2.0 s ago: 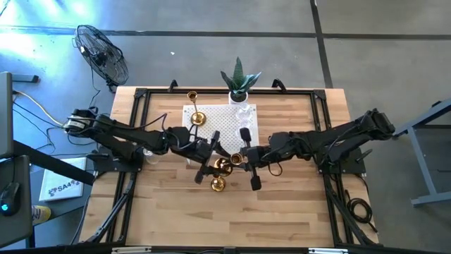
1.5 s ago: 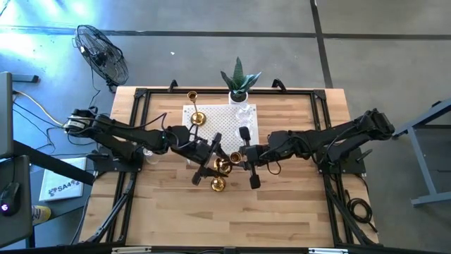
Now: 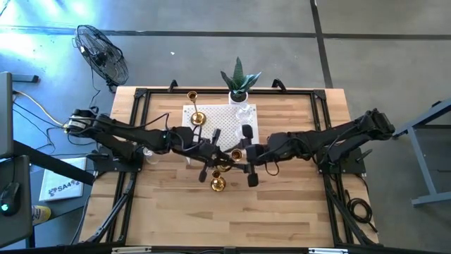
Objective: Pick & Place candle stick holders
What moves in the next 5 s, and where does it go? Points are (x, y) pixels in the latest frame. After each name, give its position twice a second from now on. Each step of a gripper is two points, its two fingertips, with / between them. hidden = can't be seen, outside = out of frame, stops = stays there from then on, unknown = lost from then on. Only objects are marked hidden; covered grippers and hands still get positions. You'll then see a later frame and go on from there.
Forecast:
medium gold candlestick holder: (228, 160) (225, 154) (195, 131) (180, 125) (191, 128) (195, 123) (196, 125) (198, 126) (199, 128) (199, 127) (198, 124)
robot's left gripper: (236, 164)/(235, 164) (233, 156)/(233, 156) (201, 131)/(201, 131) (188, 127)/(188, 127) (200, 127)/(200, 127) (204, 125)/(204, 125) (206, 126)/(206, 127) (207, 128)/(207, 128) (207, 130)/(207, 130) (207, 130)/(207, 130) (206, 125)/(206, 125)
robot's right gripper: (224, 164)/(223, 154) (234, 161)/(235, 146) (259, 158)/(263, 144) (259, 158)/(264, 145) (258, 156)/(263, 144) (258, 160)/(262, 148) stops

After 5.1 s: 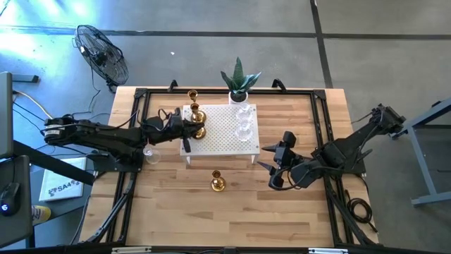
medium gold candlestick holder: (197, 123) (197, 122) (197, 121) (197, 121) (197, 121) (197, 122) (197, 122) (189, 119) stops
robot's left gripper: (206, 125)/(206, 125) (205, 124)/(205, 124) (204, 124)/(205, 124) (205, 126)/(205, 127) (205, 126)/(206, 128) (204, 125)/(206, 131) (200, 120)/(203, 128) (184, 114)/(187, 122) (183, 119)/(186, 127) (162, 134)/(163, 143) (148, 147)/(152, 154)

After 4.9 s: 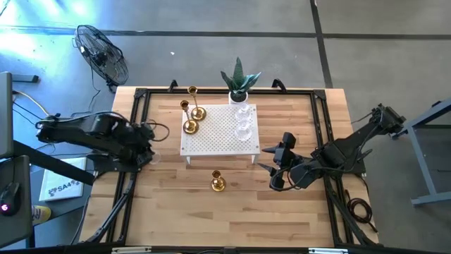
clear glass candle holder: (151, 155) hidden hidden hidden hidden hidden hidden hidden (190, 170) (206, 165) (223, 155)
robot's left gripper: (151, 146)/(154, 153) (147, 151)/(151, 158) (147, 151)/(151, 158) (152, 154)/(156, 162) (154, 155)/(154, 156) (149, 160)/(150, 161) (144, 168)/(145, 169) (159, 185)/(160, 187) (178, 173)/(178, 175) (197, 163)/(197, 165) (214, 156)/(214, 157)
robot's right gripper: (258, 163)/(262, 151) (258, 162)/(262, 149) (258, 163)/(262, 150) (258, 163)/(262, 151) (258, 163)/(262, 151) (258, 165)/(261, 153) (258, 166)/(261, 154) (256, 167)/(259, 155) (229, 191)/(228, 177) (217, 176)/(218, 162) (220, 166)/(223, 154)

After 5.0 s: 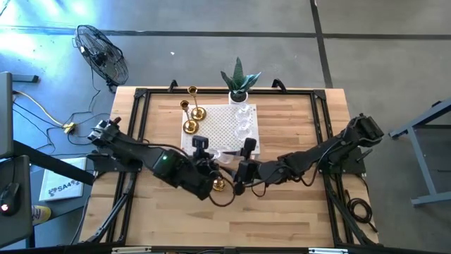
clear glass candle holder: (223, 155) (225, 157) (227, 161) (227, 162) (228, 162) (235, 160) (245, 159) (257, 158) (264, 157) (255, 151) (249, 147)
robot's left gripper: (214, 156)/(214, 157) (219, 159)/(219, 160) (221, 163)/(221, 164) (222, 165)/(221, 166) (222, 159)/(221, 165) (219, 150)/(219, 156) (189, 151)/(189, 158) (182, 151)/(183, 158) stops
robot's right gripper: (220, 166)/(223, 154) (220, 161)/(223, 149) (219, 164)/(220, 153) (219, 165)/(220, 157) (221, 164)/(222, 158) (226, 161)/(227, 155) (254, 153)/(256, 147) (265, 160)/(266, 154) (260, 157)/(260, 151) (251, 150)/(251, 144) (243, 150)/(242, 144)

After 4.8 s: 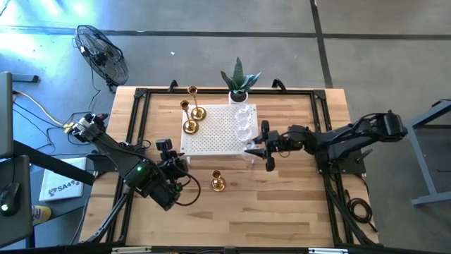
robot's right gripper: (245, 150)/(244, 144) (243, 143)/(243, 137) (243, 142)/(243, 136) stops

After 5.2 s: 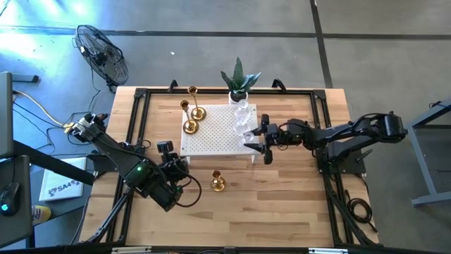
robot's left gripper: (185, 156)/(186, 163) (185, 158)/(186, 164) (185, 158)/(187, 164) (186, 159)/(187, 166) (192, 169)/(194, 176) (203, 174)/(205, 180) (211, 175)/(213, 181) (218, 177)/(219, 183) (223, 177)/(224, 181) (223, 182)/(223, 182) (215, 173)/(215, 174)
robot's right gripper: (243, 144)/(243, 135) (247, 144)/(247, 135) (250, 145)/(249, 136) (259, 146)/(258, 137) (267, 158)/(265, 149) (268, 166)/(266, 157) stops

